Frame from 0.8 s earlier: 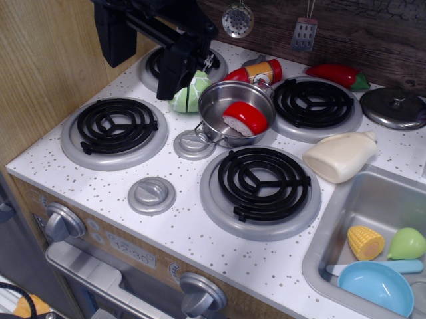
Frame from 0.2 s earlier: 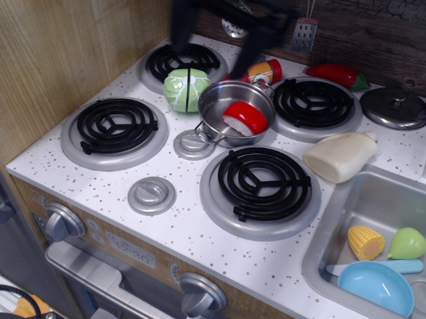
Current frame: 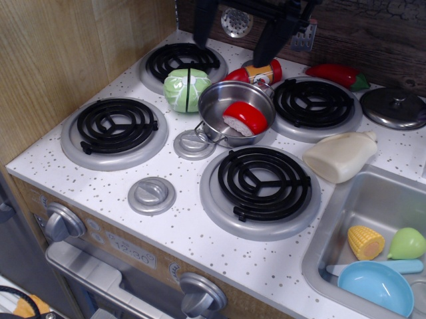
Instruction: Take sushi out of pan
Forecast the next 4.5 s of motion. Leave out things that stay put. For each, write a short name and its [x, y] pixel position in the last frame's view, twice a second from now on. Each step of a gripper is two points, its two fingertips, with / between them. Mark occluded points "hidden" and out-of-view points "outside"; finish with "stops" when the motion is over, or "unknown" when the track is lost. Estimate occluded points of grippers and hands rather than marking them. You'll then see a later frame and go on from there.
red and white sushi: [245, 119] [245, 119] [246, 118] [248, 116] [251, 114] [255, 111] [263, 99] [271, 88] [276, 134] [275, 171]
black gripper: [200, 47]/[259, 66] [224, 59]/[273, 63] [238, 72]/[279, 66] [235, 88]/[274, 79] [232, 103]/[268, 92] [232, 113]/[266, 100] [238, 102]/[272, 90] [244, 90]/[278, 79] [251, 139]/[284, 127] [244, 162]/[285, 149]

